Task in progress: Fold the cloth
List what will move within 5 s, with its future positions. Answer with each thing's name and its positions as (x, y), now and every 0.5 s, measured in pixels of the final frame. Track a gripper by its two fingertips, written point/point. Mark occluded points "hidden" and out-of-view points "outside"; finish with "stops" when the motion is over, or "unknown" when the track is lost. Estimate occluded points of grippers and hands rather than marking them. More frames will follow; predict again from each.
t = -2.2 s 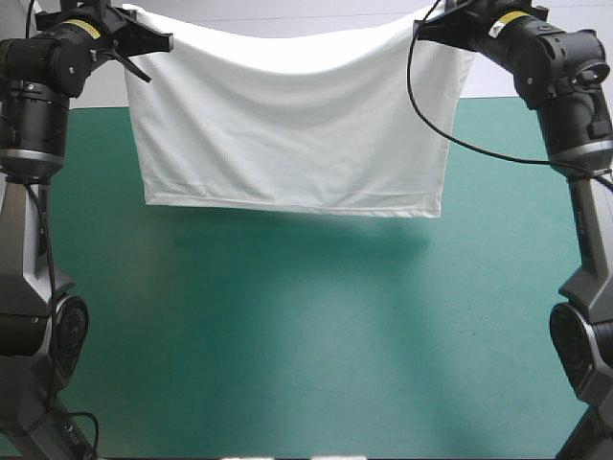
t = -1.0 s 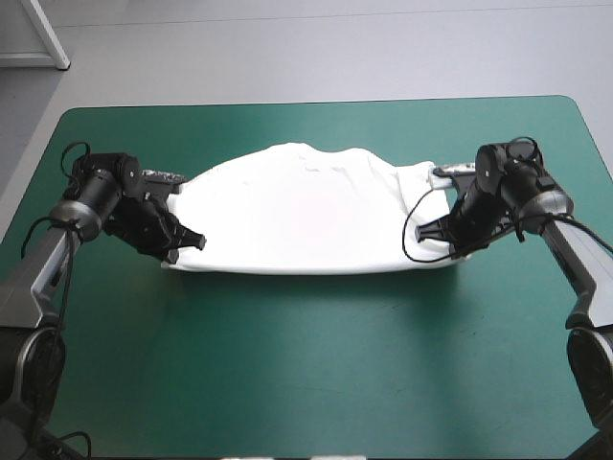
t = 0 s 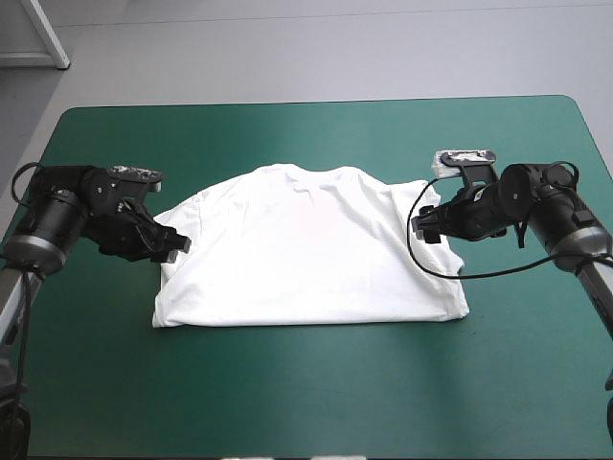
white cloth: (307, 254) (307, 254) (307, 254) (308, 254) (308, 252) (300, 223) (299, 200) (298, 195) stops
left gripper: (143, 259)/(172, 262) (131, 290)/(164, 293) (146, 315)/(178, 320) (175, 325)/(187, 327) (179, 317)/(186, 318) (178, 253)/(183, 253) (184, 193)/(190, 193) (181, 179)/(198, 181) (168, 160)/(195, 160) (219, 178)/(236, 179) (270, 197)/(277, 198)
right gripper: (430, 242)/(462, 238) (442, 271)/(472, 266) (446, 301)/(474, 296) (444, 311)/(464, 307) (439, 305)/(449, 304) (429, 235)/(434, 235) (417, 172)/(423, 171) (400, 162)/(422, 160) (411, 155)/(438, 151) (416, 168)/(436, 161) (420, 181)/(433, 170)

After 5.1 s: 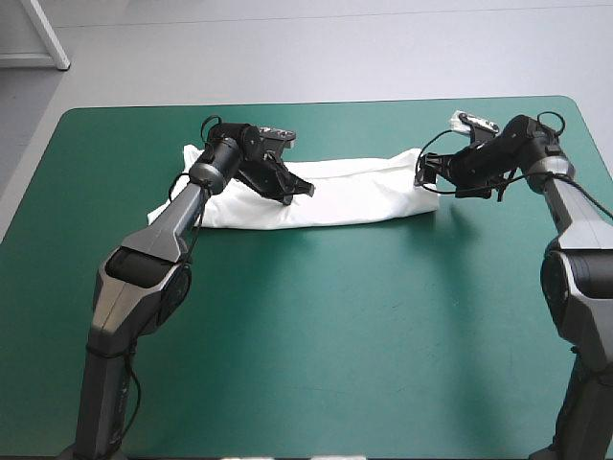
white cloth: (296, 192) (294, 190) (289, 186) (273, 179) (264, 182) (260, 184) (248, 187) (238, 190) (233, 192) (230, 194) (262, 185)
left gripper: (284, 202)/(288, 203) (284, 202)/(288, 203) (284, 202)/(289, 203) (286, 203)/(291, 204) (291, 196)/(296, 197) (261, 210)/(266, 211) (188, 282)/(193, 283) (143, 325)/(149, 326) stops
right gripper: (421, 184)/(432, 172) (402, 191)/(411, 180) (392, 179)/(396, 175) (359, 131)/(363, 128) (334, 128)/(337, 124) (313, 139)/(317, 135) (254, 163)/(258, 160) (233, 179)/(239, 175) (268, 183)/(279, 176) (282, 198)/(298, 188) (315, 196)/(320, 193)

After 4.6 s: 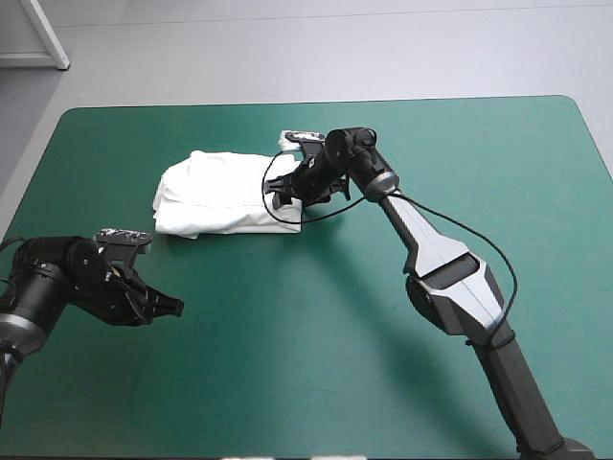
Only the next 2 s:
white cloth: (230, 194) (286, 178) (391, 169) (463, 179) (474, 181)
right gripper: (276, 207)/(293, 196) (339, 187)/(344, 185) (445, 180)/(450, 178) (514, 192)/(530, 190) (517, 180)/(548, 176)

